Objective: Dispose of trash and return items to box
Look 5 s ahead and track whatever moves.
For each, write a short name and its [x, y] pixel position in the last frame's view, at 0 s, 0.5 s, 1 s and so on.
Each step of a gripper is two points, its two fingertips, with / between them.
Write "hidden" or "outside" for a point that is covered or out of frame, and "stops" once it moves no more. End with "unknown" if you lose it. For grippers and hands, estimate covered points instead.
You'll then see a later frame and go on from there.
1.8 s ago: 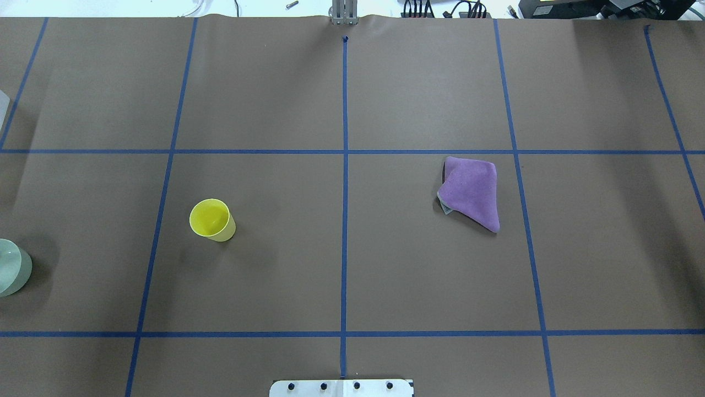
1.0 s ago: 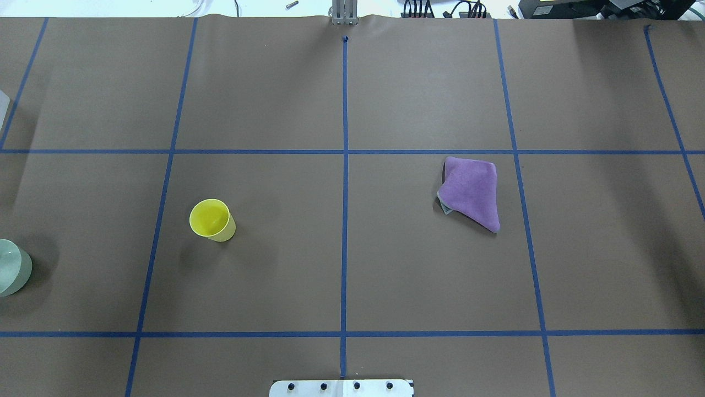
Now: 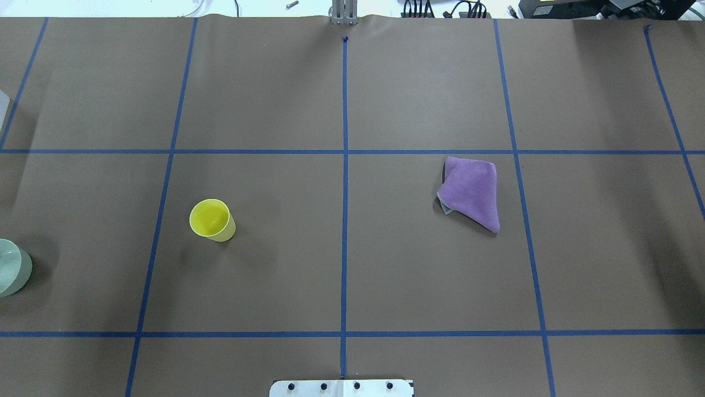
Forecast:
pale green bowl: [4, 267] [4, 267] [4, 267] [4, 266] [5, 261] [12, 252] [13, 208] [1, 141] hidden hidden hidden

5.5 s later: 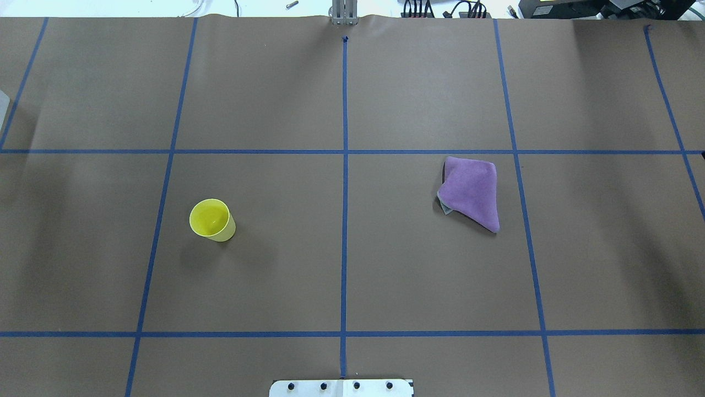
yellow cup: [213, 219] [213, 219] [213, 219] [213, 219] [213, 219] [213, 219] [213, 219] [210, 210] [149, 154] hidden hidden
robot's left gripper: outside outside [44, 126]/[81, 132] [115, 172]/[152, 183] [145, 183]/[181, 196] [167, 193]/[196, 203] [186, 212]/[213, 222] [199, 213]/[202, 214] [137, 154]/[138, 154] outside outside
robot's right gripper: outside [693, 141]/outside [683, 140]/outside [683, 141]/outside [684, 142]/outside [684, 143]/outside [683, 144]/outside [683, 143]/outside [679, 141]/outside [669, 140]/outside [667, 140]/outside

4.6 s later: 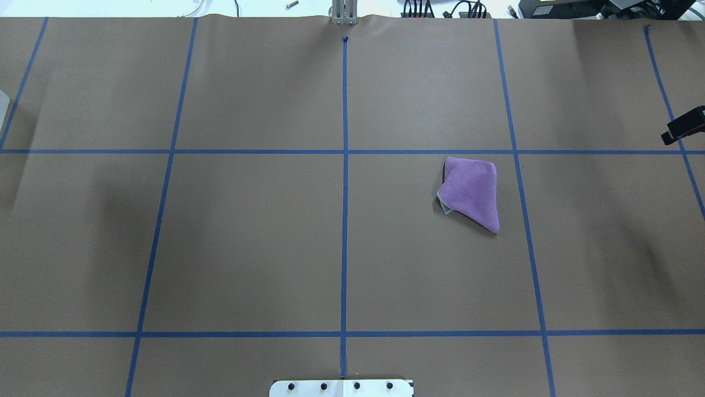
purple cloth: [470, 193] [470, 193] [470, 193] [470, 193] [470, 193] [470, 193] [470, 193] [470, 193] [470, 193] [471, 193] [487, 182]
robot's right gripper: [668, 140]/outside [667, 139]/outside [664, 139]/outside [662, 140]/outside [662, 140]/outside [662, 140]/outside [651, 135]/[697, 126] [559, 141]/[606, 138] [480, 164]/[522, 164] [475, 175]/[505, 175] [485, 169]/[486, 169]

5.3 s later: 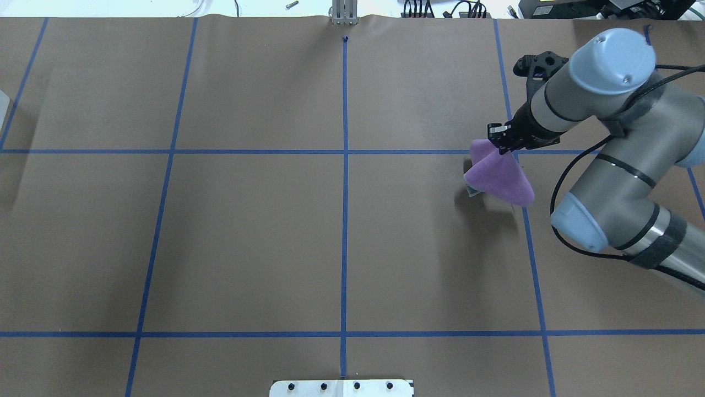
purple cloth: [498, 174] [554, 152] [698, 119] hidden hidden hidden hidden hidden hidden hidden hidden
robot's right gripper: [500, 153]/[502, 153] [585, 113]/[587, 113] outside outside outside outside outside outside outside outside outside

